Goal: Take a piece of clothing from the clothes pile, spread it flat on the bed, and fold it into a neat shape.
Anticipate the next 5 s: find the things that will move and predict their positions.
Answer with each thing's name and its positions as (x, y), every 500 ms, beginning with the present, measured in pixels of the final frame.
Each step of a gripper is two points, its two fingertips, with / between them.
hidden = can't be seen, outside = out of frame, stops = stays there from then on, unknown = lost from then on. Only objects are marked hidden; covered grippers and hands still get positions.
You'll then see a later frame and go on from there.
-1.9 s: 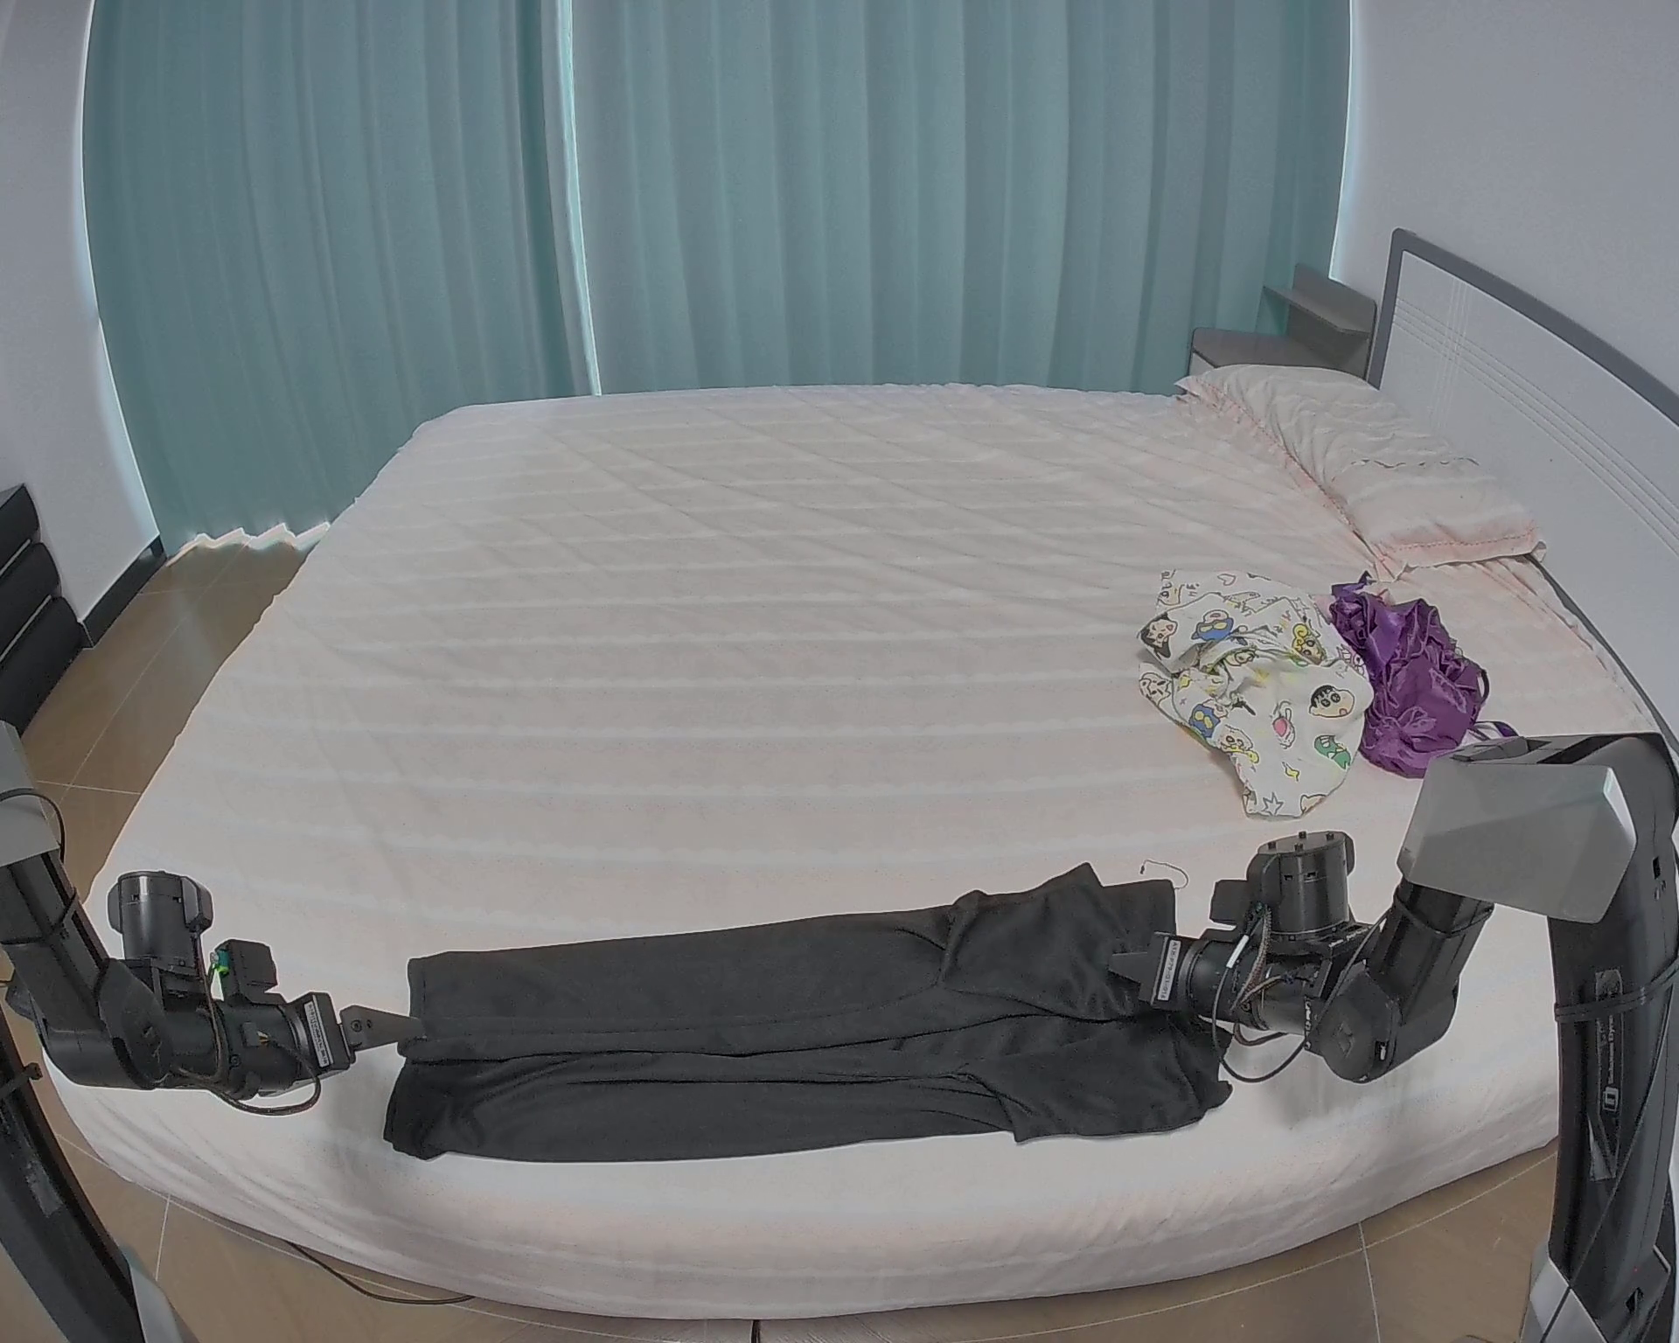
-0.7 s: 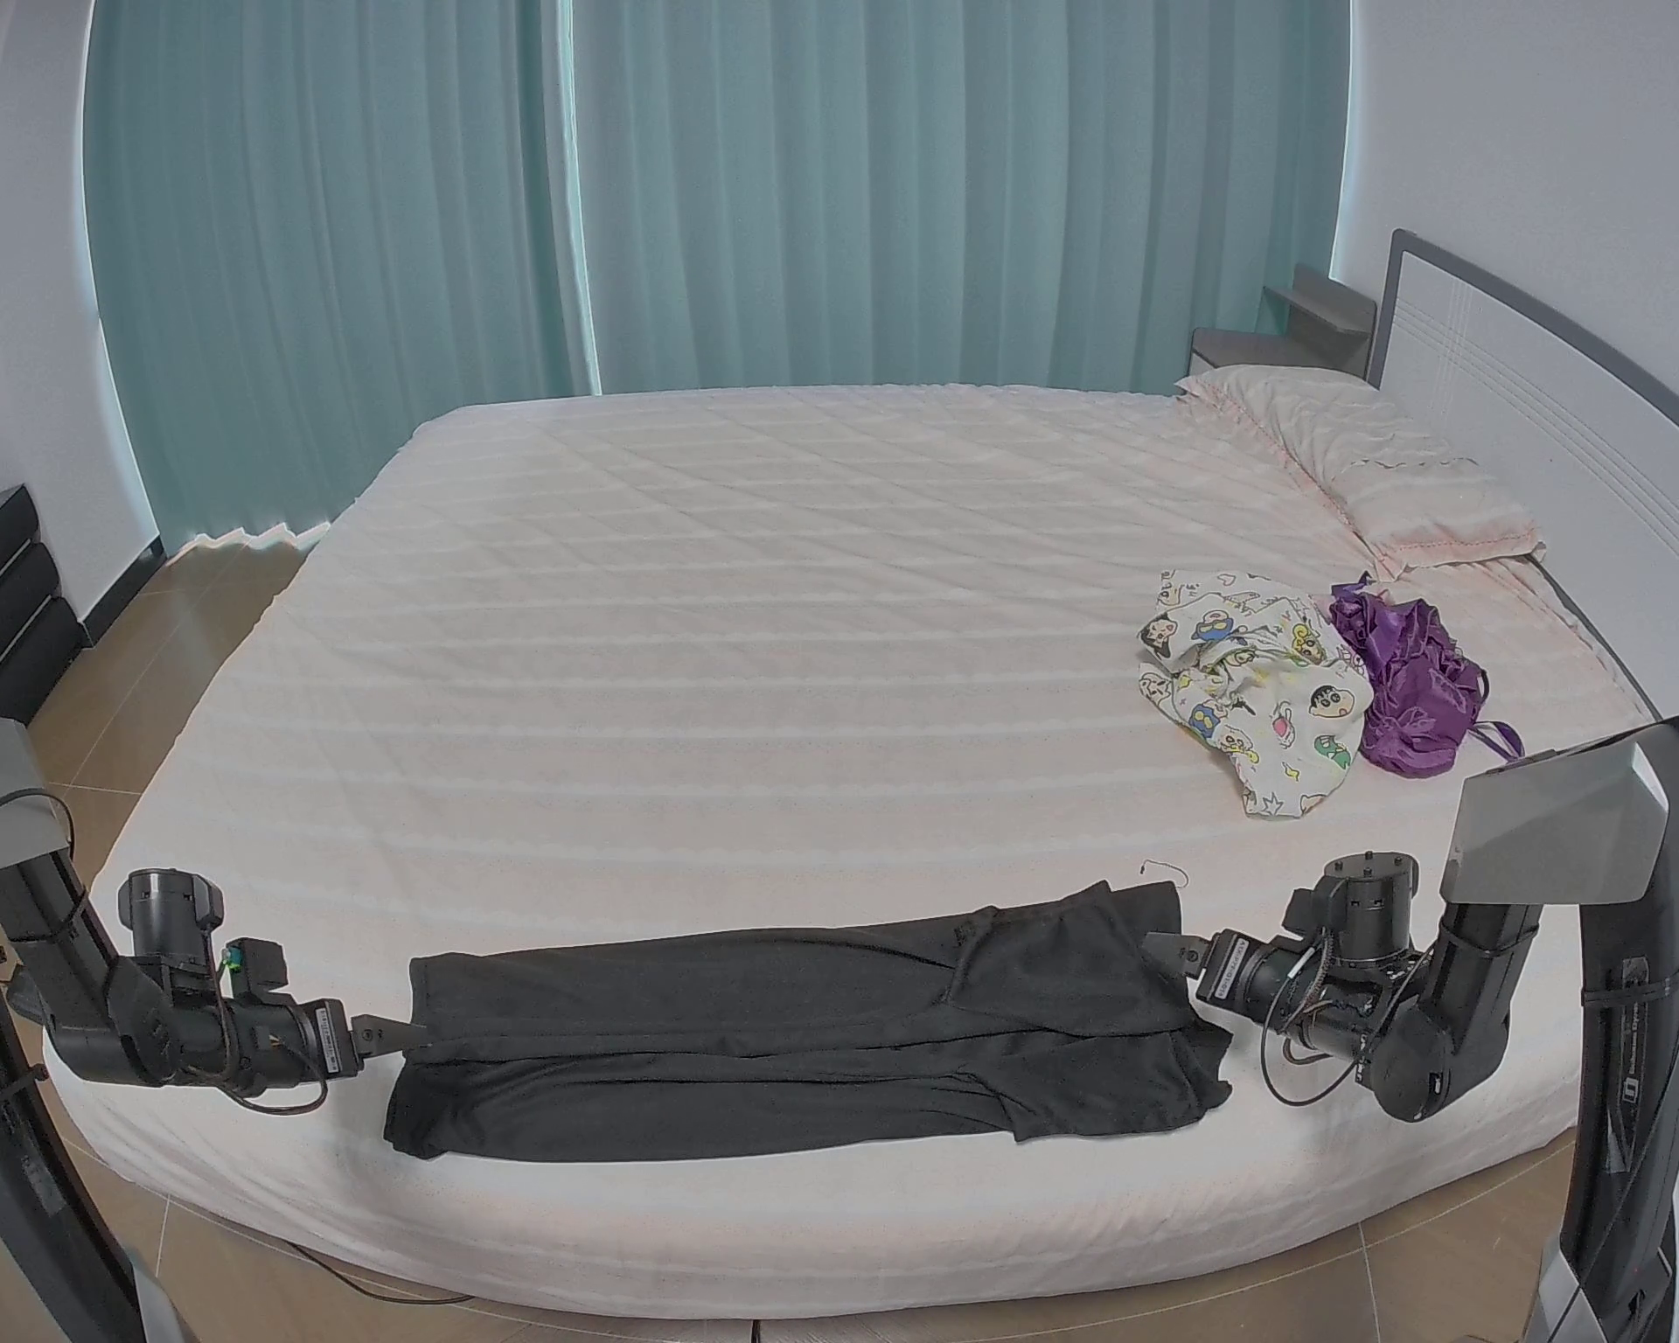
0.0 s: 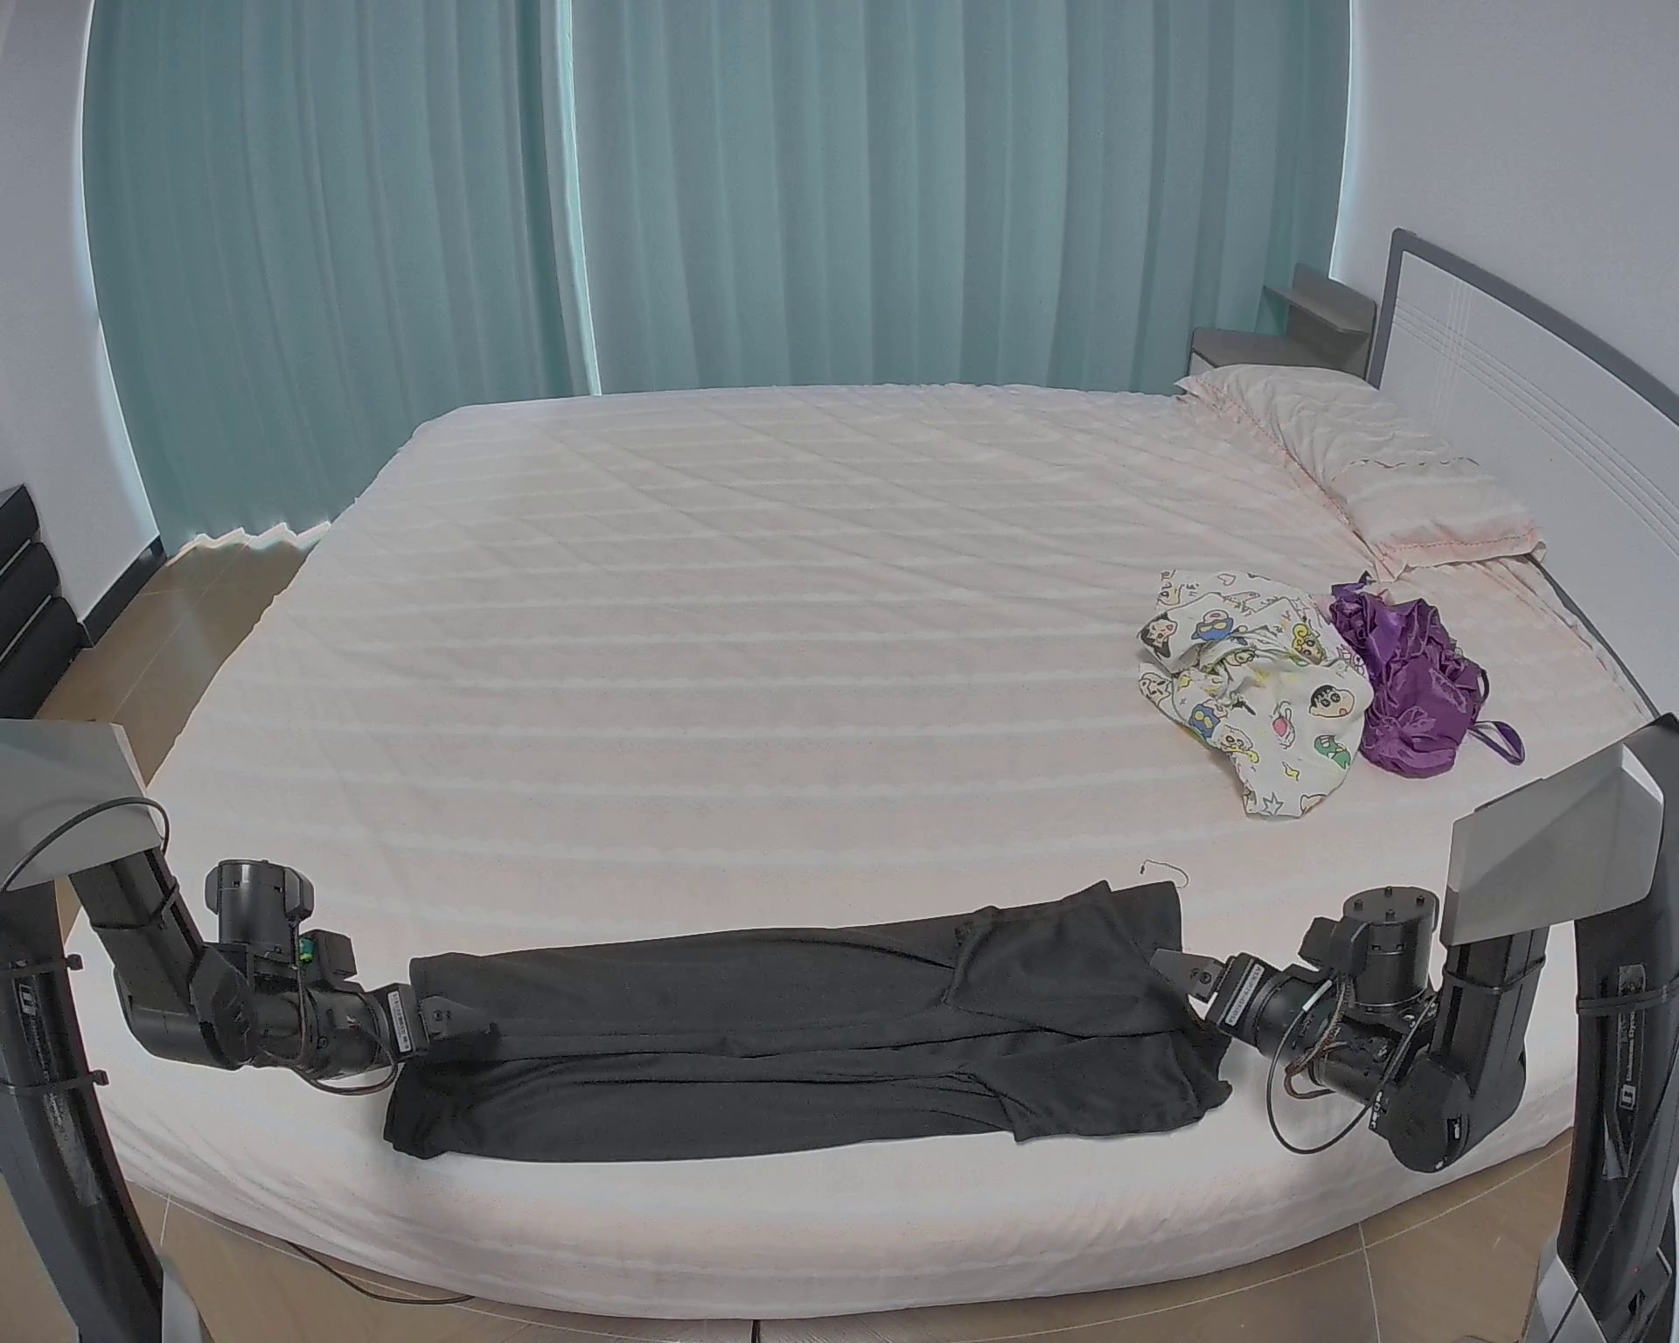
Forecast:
black trousers: (832, 1028) (832, 1028) (832, 1028) (826, 1031) (766, 1036) (685, 1043) (705, 1048) (768, 1047) (820, 1049) (834, 1048) (837, 1043)
robot's left gripper: (398, 1049)/(482, 1024) (419, 1046)/(507, 1028) (458, 1047)/(470, 1045) (423, 1027)/(430, 1025) (328, 995)/(334, 992) (230, 959)/(236, 955) (378, 950)/(387, 946) (655, 941)/(666, 936) (868, 925)/(879, 920) (846, 970)/(972, 910) (783, 1030)/(913, 955)

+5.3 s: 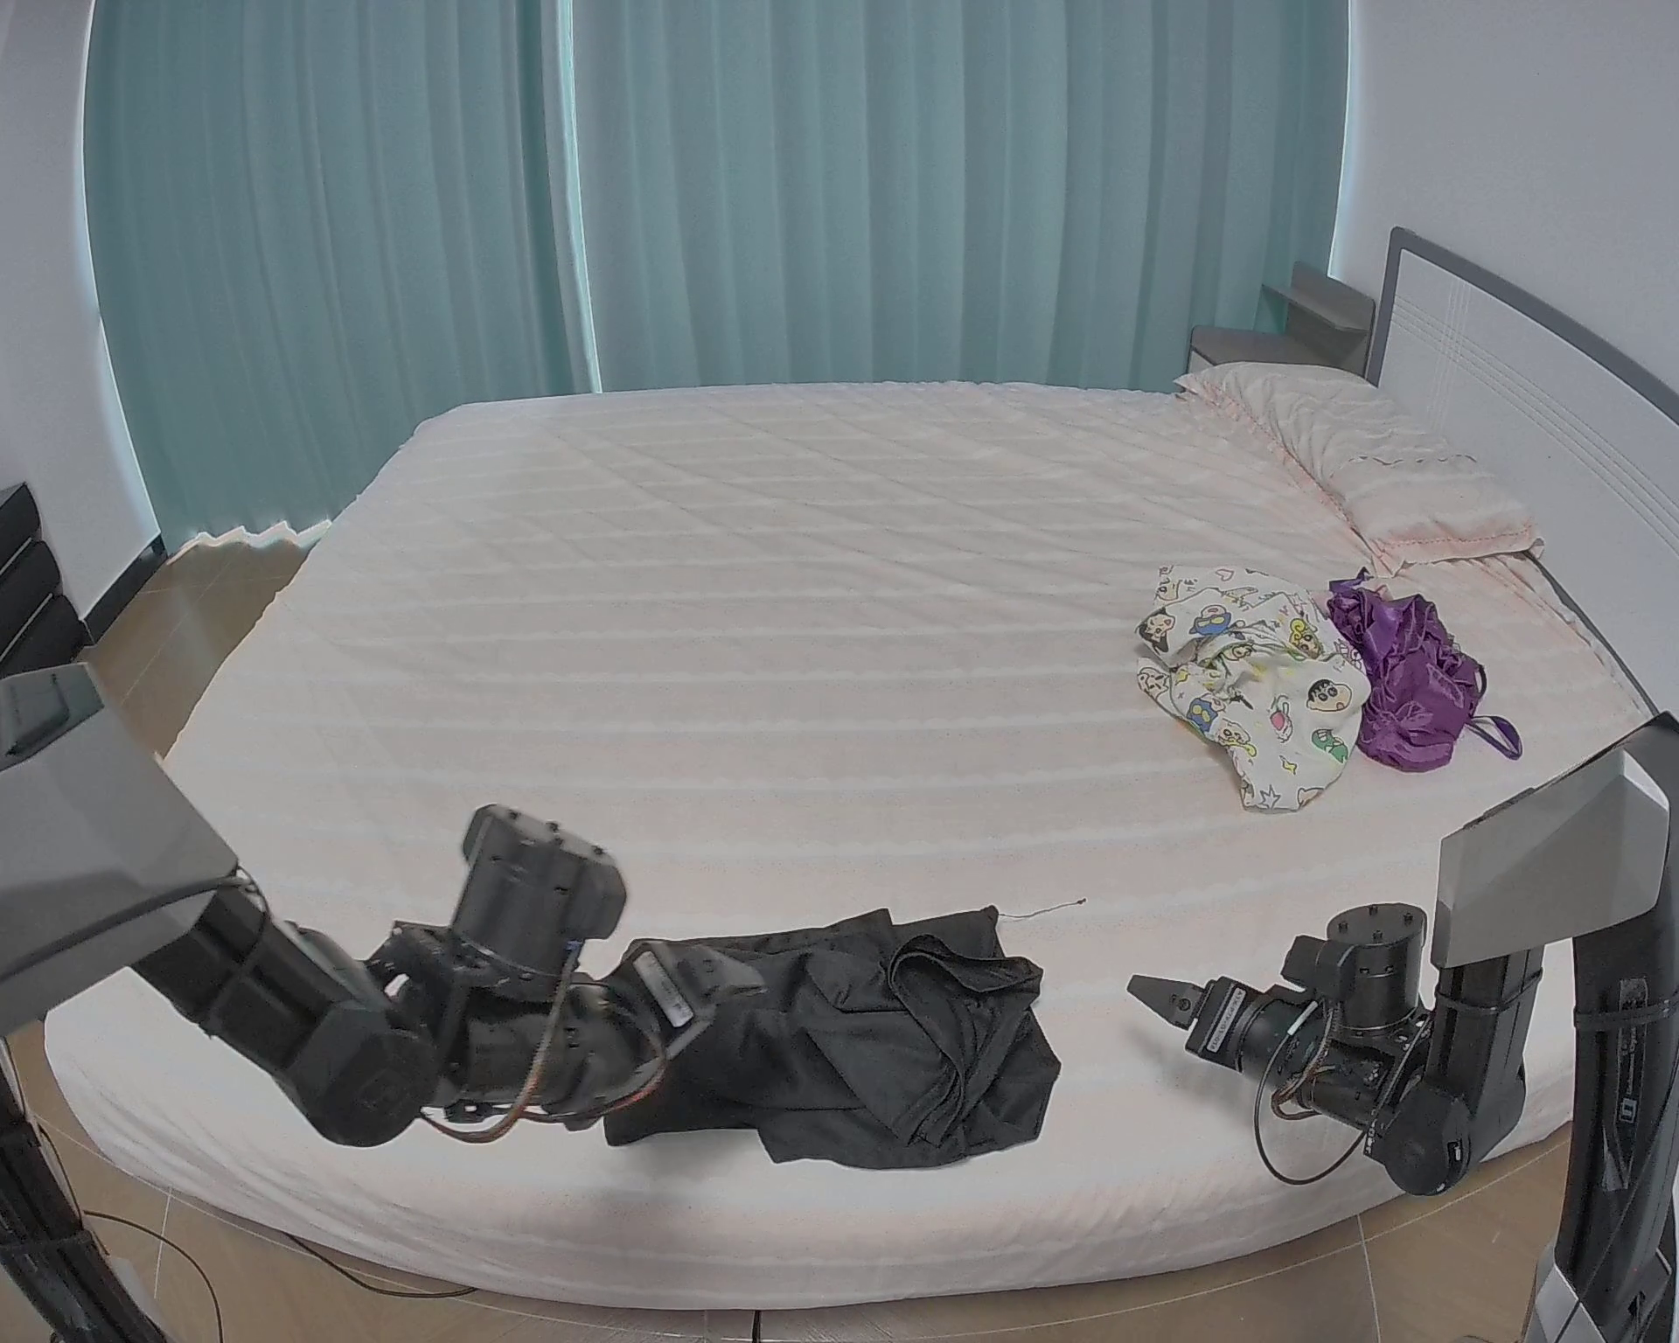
black trousers: (837, 1039) (831, 1004) (877, 999) (910, 1008) (916, 1010) stops
robot's left gripper: (652, 1076)/(755, 985) (527, 1071)/(583, 961) (497, 1059)/(537, 942) (494, 1063)/(530, 950) stops
robot's right gripper: (1137, 980)/(1217, 1014) (1054, 955)/(1148, 981) (939, 886)/(1049, 909) (929, 898)/(1039, 921) (929, 916)/(1038, 938) (911, 942)/(1025, 958) (921, 921)/(1033, 942) (1028, 904)/(1034, 905) (1041, 858)/(1046, 860) (1035, 840)/(1063, 856) (1025, 884)/(1120, 923)

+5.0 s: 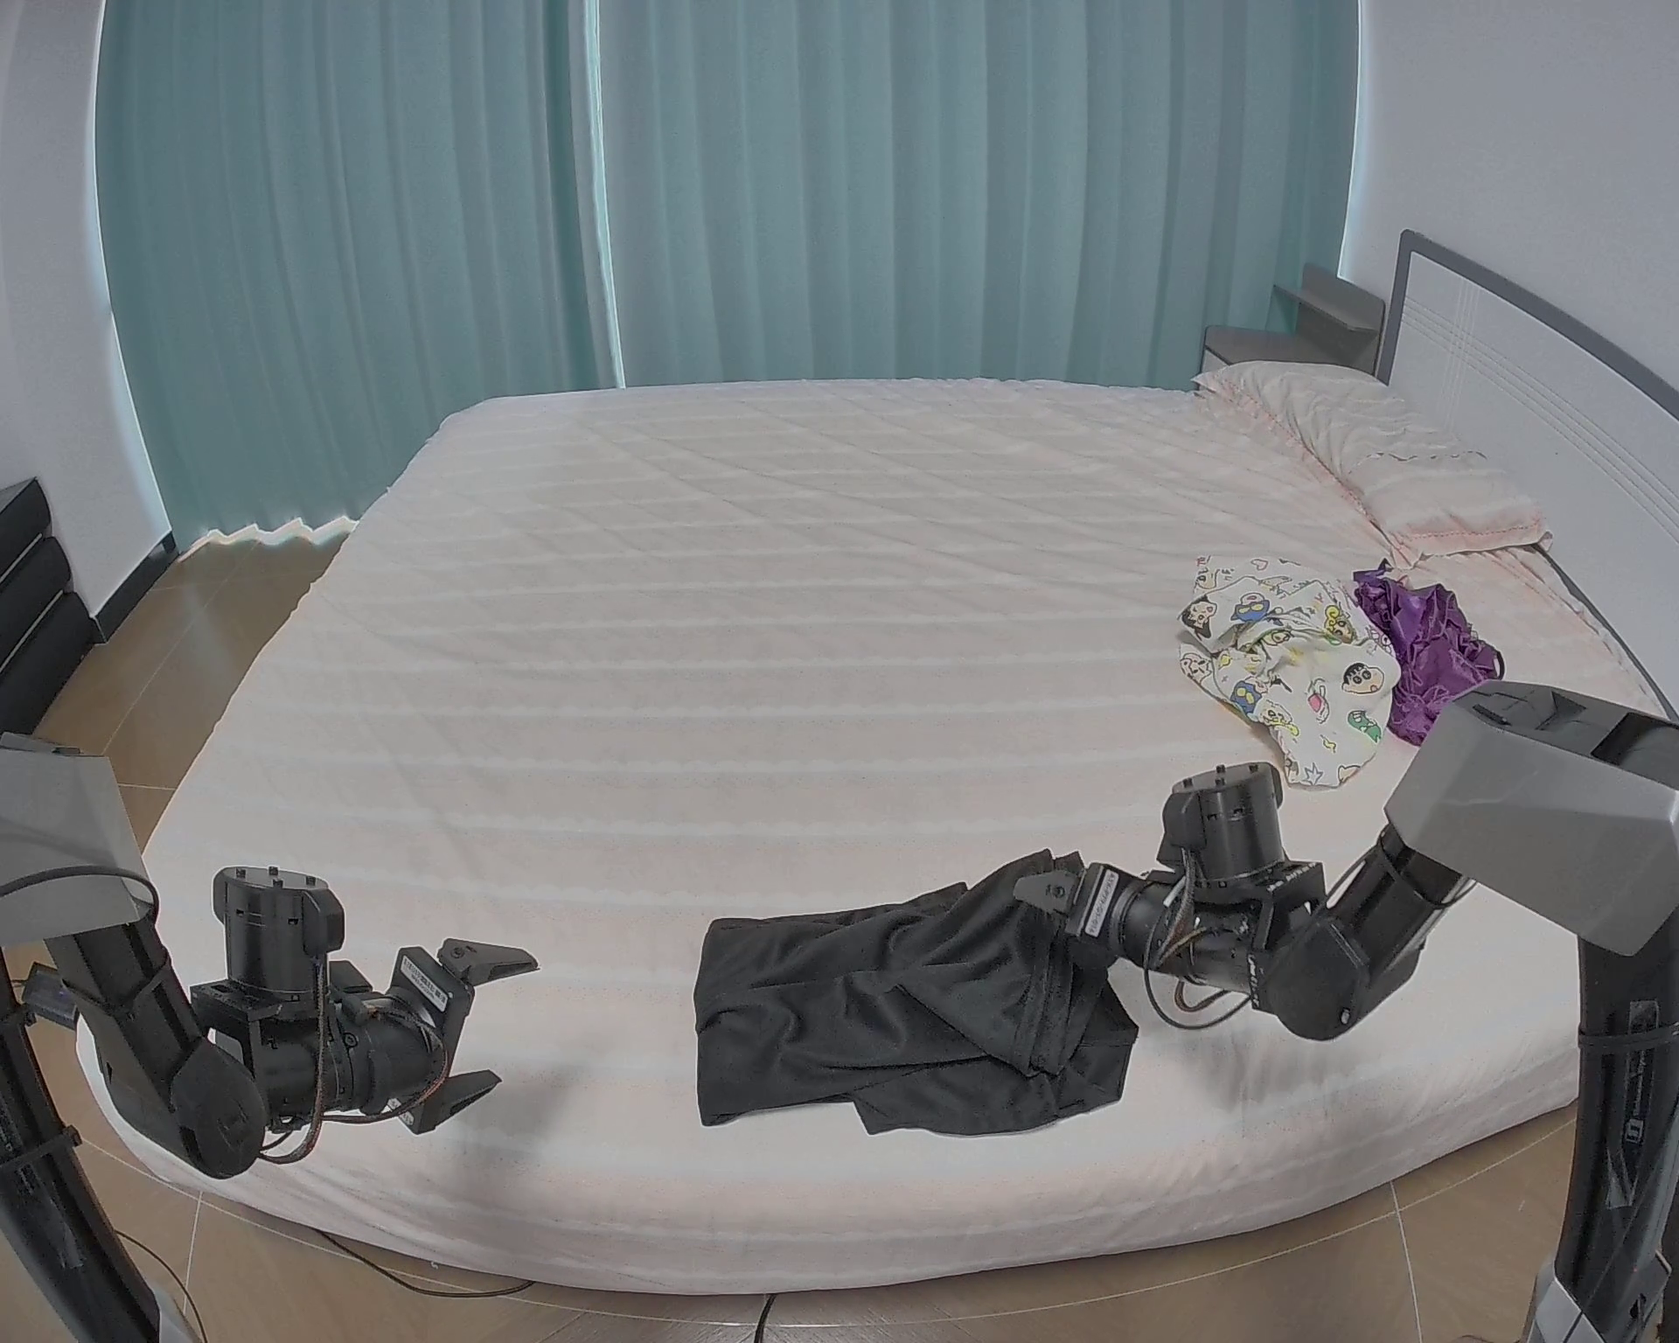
robot's right gripper: (1025, 884)/(1120, 923) (989, 1012)/(1092, 1014) (965, 1046)/(1069, 1032) (969, 1058)/(1045, 1041) (1064, 1044)/(1069, 1042) (1134, 1050)/(1139, 1048) (1109, 1061)/(1180, 1031) (1057, 915)/(1154, 924) (1009, 845)/(1105, 867) (972, 859)/(1070, 878) (978, 872)/(1074, 890)

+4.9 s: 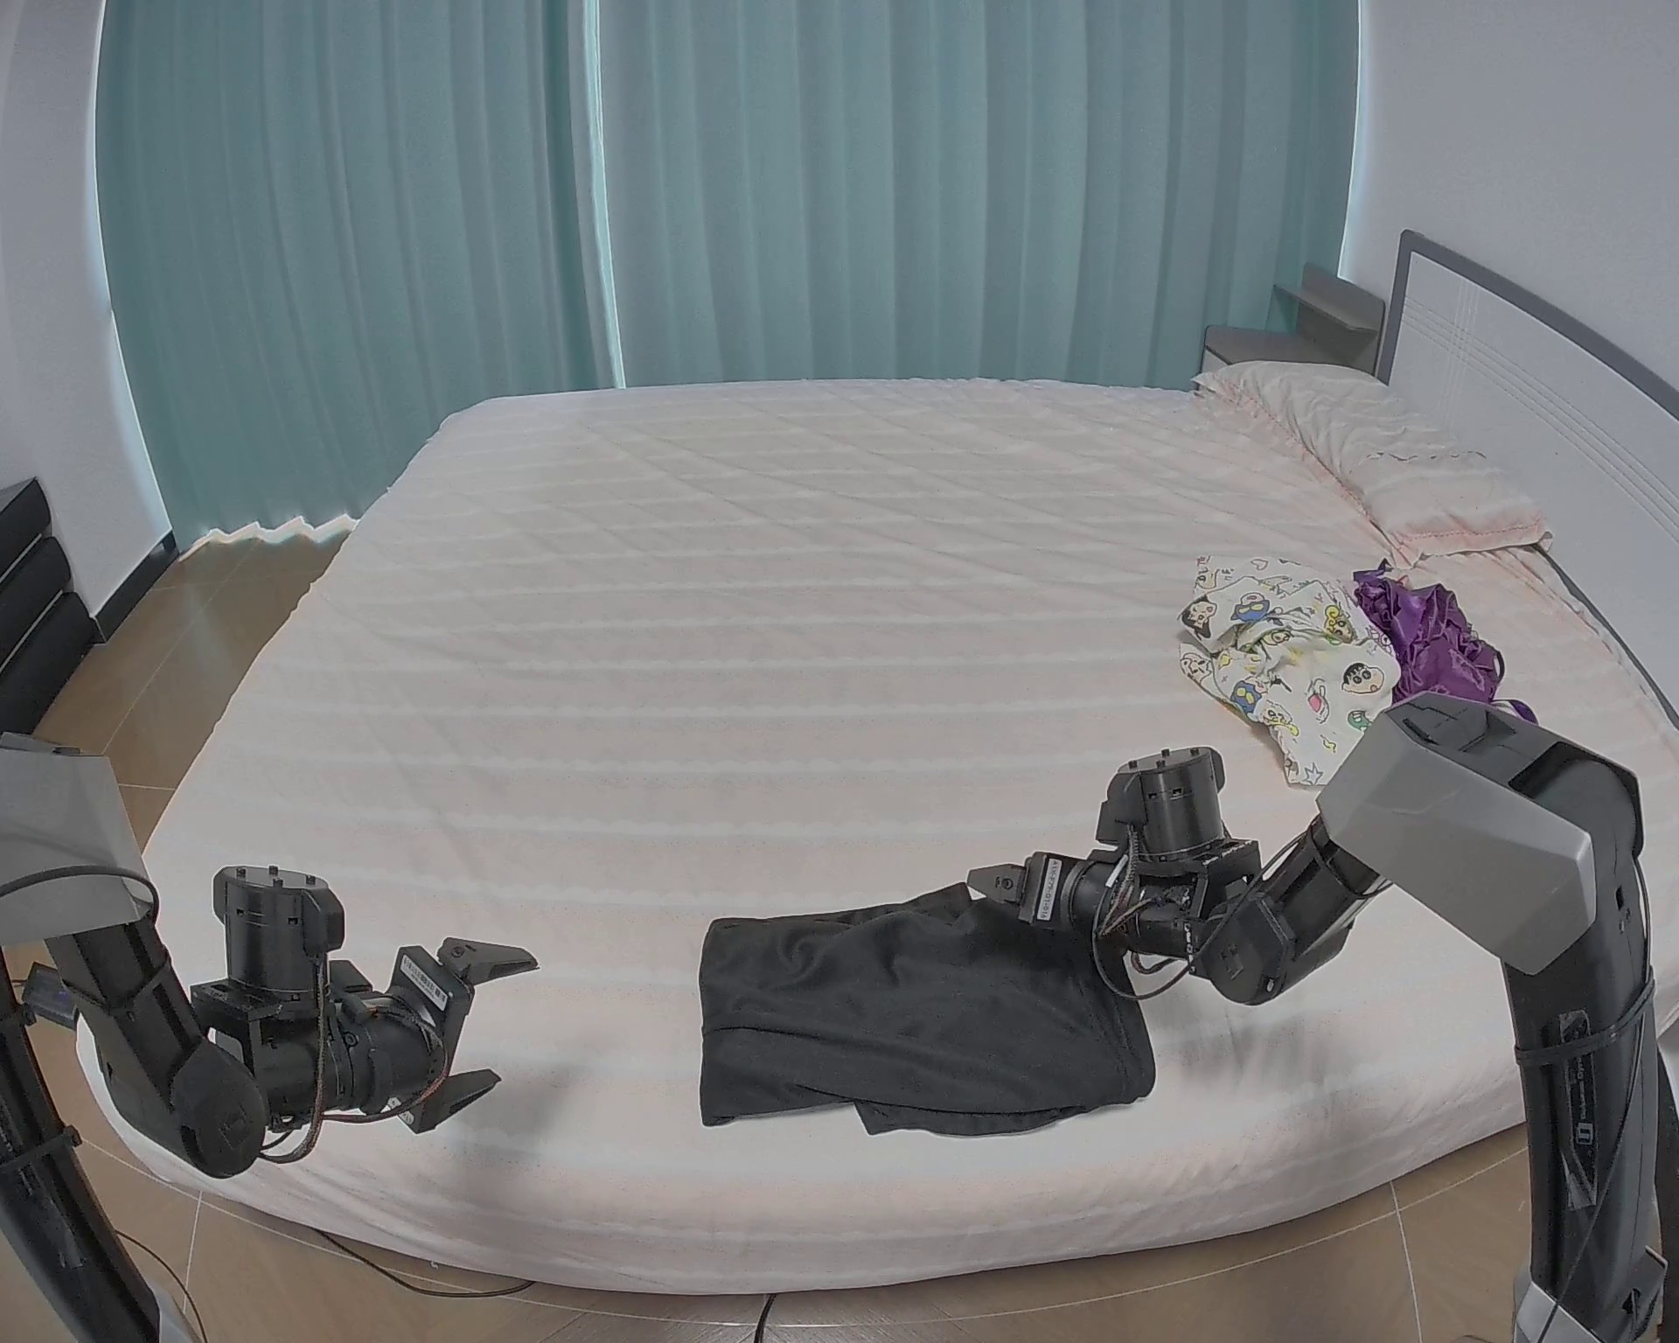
robot's right gripper: (978, 874)/(1074, 892) (993, 870)/(1062, 884) (1073, 859)/(1078, 860) (1089, 835)/(1093, 837) (1094, 832)/(1101, 835) (1070, 819)/(1157, 856) (1066, 1017)/(1157, 1035) (1108, 1074)/(1117, 1075) (1134, 1098)/(1141, 1098) (1090, 1003)/(1181, 1020) (1053, 858)/(1139, 893)

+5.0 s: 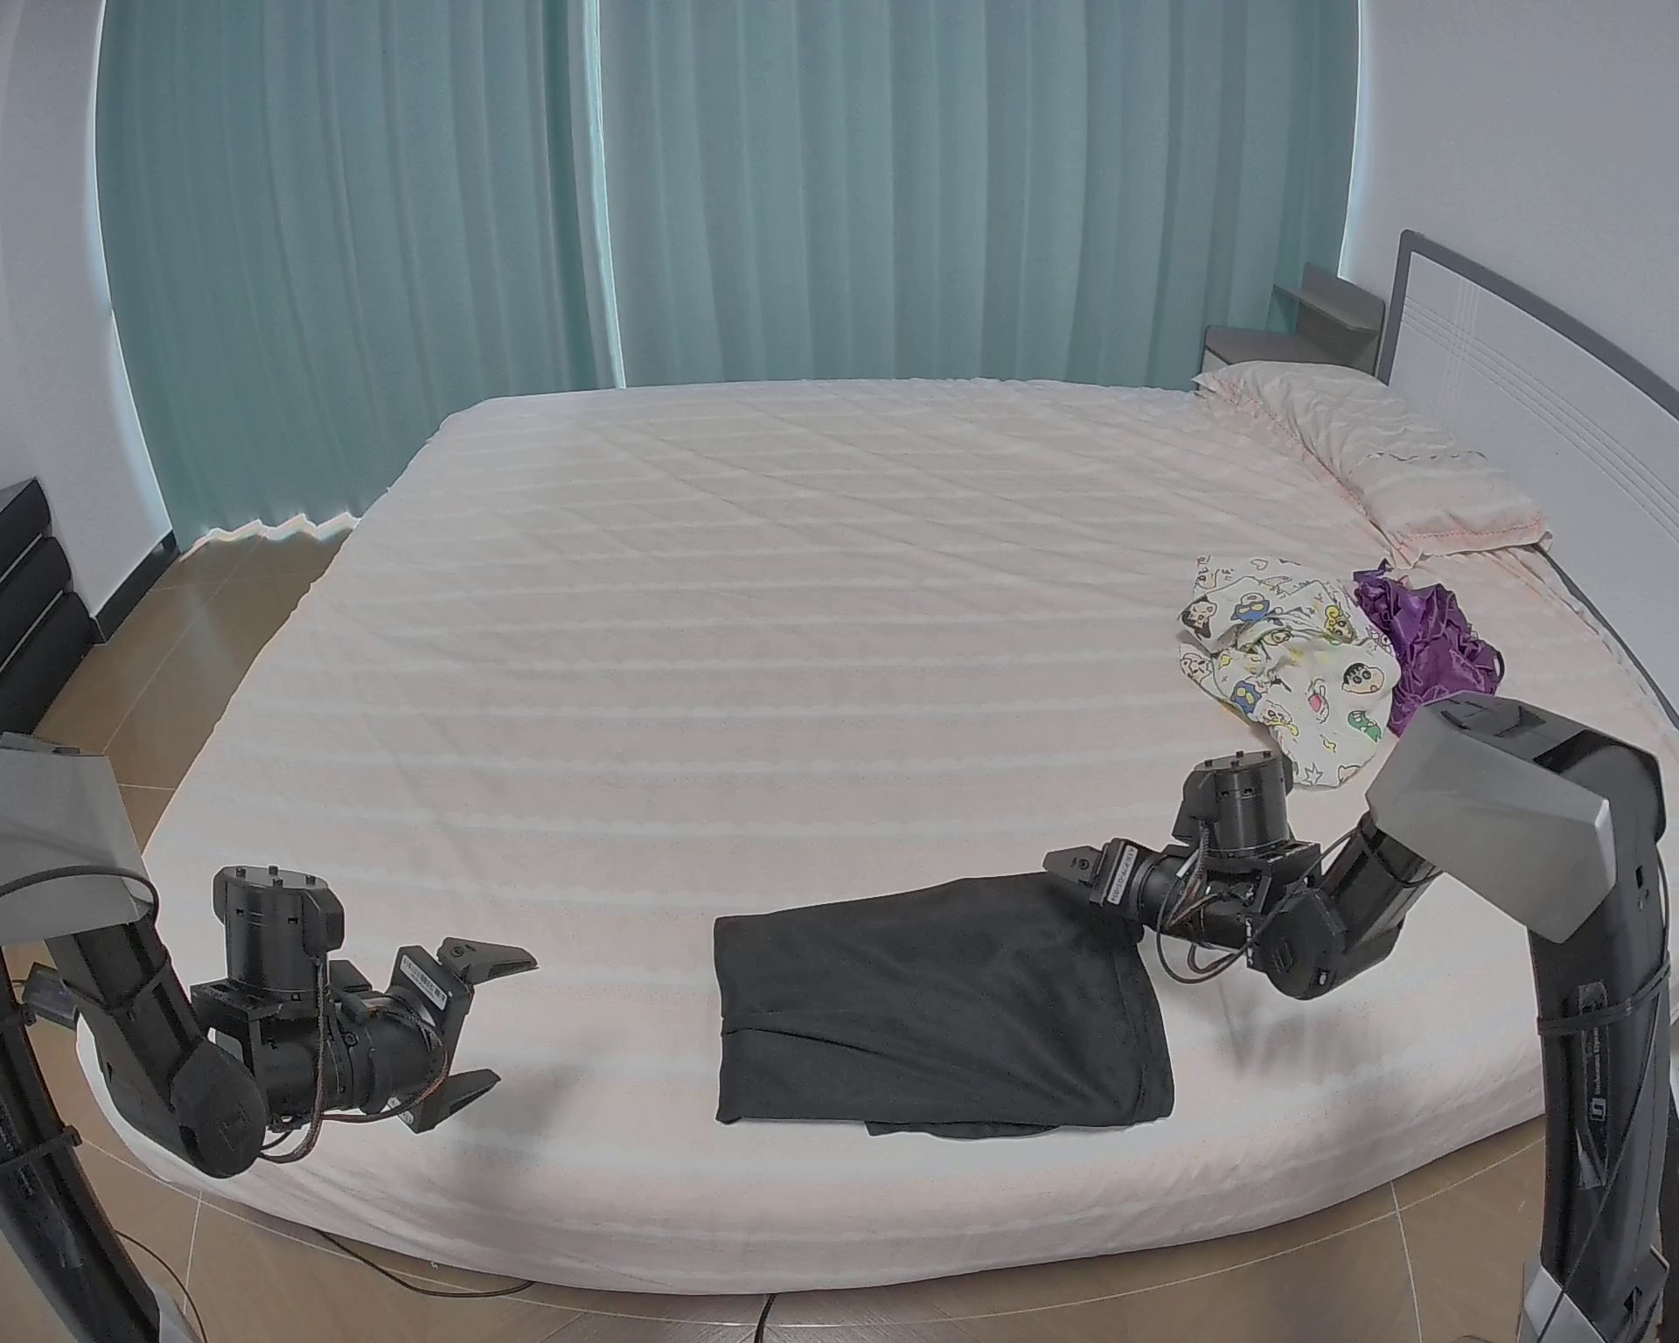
black trousers: (947, 1007) (951, 1004) (952, 1004) (954, 1017) (939, 1040) (913, 1065) (882, 1073) (852, 1081) (821, 1089) stops
robot's left gripper: (494, 1074)/(531, 962) (494, 1074)/(531, 962) (494, 1074)/(531, 963) (487, 1065)/(522, 953) (487, 1066)/(522, 954) (520, 1082)/(565, 974) (547, 1104)/(629, 1029) (560, 1102)/(659, 1066) (578, 1104)/(679, 1074) (618, 1097)/(721, 1071) (649, 1087)/(694, 1076)
robot's right gripper: (1053, 858)/(1139, 893) (1096, 872)/(1102, 875) (1089, 861)/(1127, 882) (1106, 850)/(1187, 896) (1116, 906)/(1200, 949) (1091, 956)/(1179, 988) (1037, 1018)/(1131, 1037) (988, 1066)/(1083, 1066) (947, 1083)/(1043, 1072) (911, 1087)/(1008, 1073) (915, 1089)/(979, 1078)

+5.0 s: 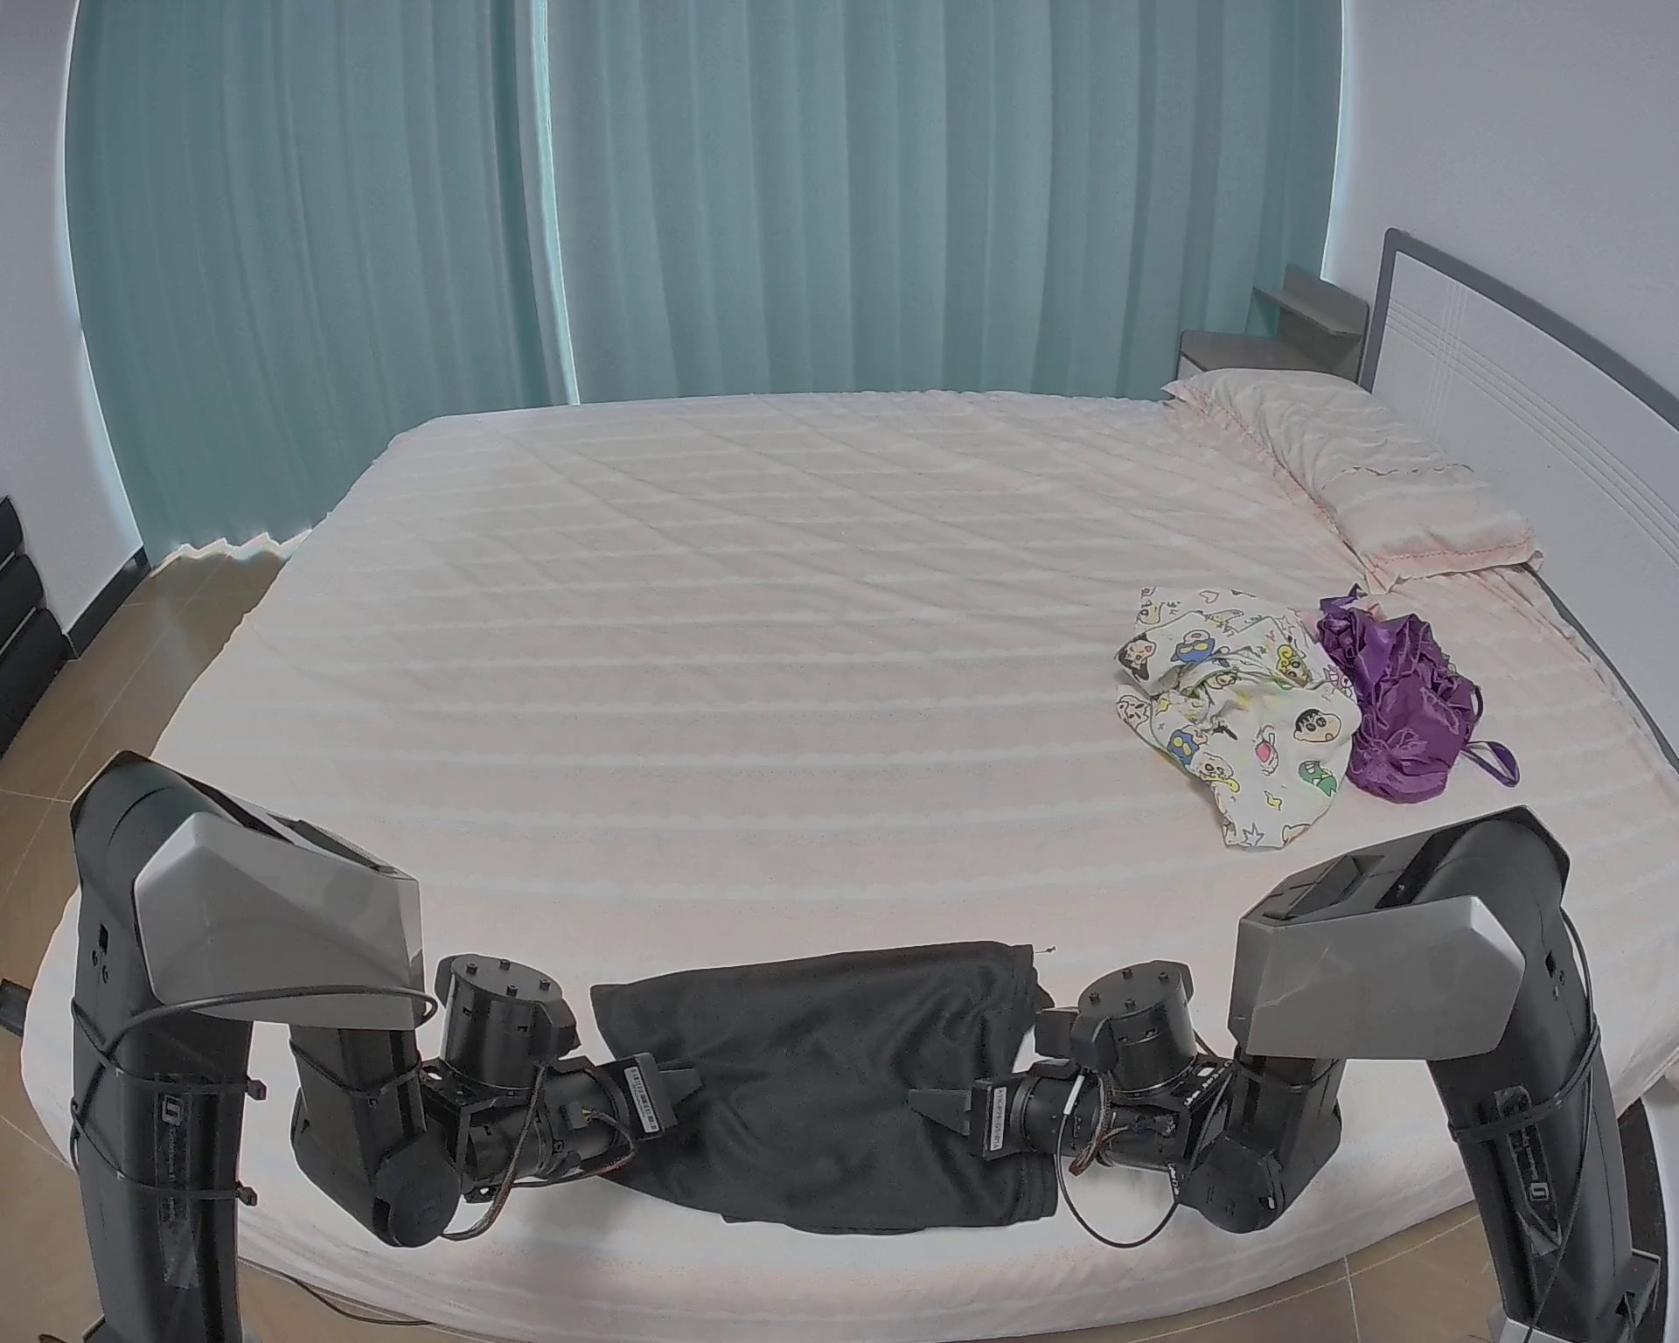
black trousers: (824, 1091) (829, 1091) (838, 1091) (853, 1095) (867, 1100) (867, 1117) (866, 1130) stops
robot's left gripper: (649, 1087)/(694, 1076) (663, 1078)/(671, 1075) (672, 1065)/(680, 1061) (695, 1065)/(704, 1062) (697, 1065)/(706, 1062) (689, 1080)/(698, 1076) (606, 1149)/(711, 1109) (590, 1096)/(688, 1047) (641, 1031)/(650, 1026) (639, 1021)/(646, 1017) (630, 1015)/(636, 1011)
robot's right gripper: (915, 1089)/(979, 1078) (952, 1073)/(958, 1073) (969, 1062)/(976, 1061) (994, 1051)/(1000, 1050) (1009, 1045)/(1015, 1045) (1011, 1058)/(1017, 1057) (977, 1115)/(1067, 1099) (1004, 995)/(1090, 1008) (981, 983)/(1066, 1009) (993, 987)/(997, 989) (1015, 962)/(1025, 967)

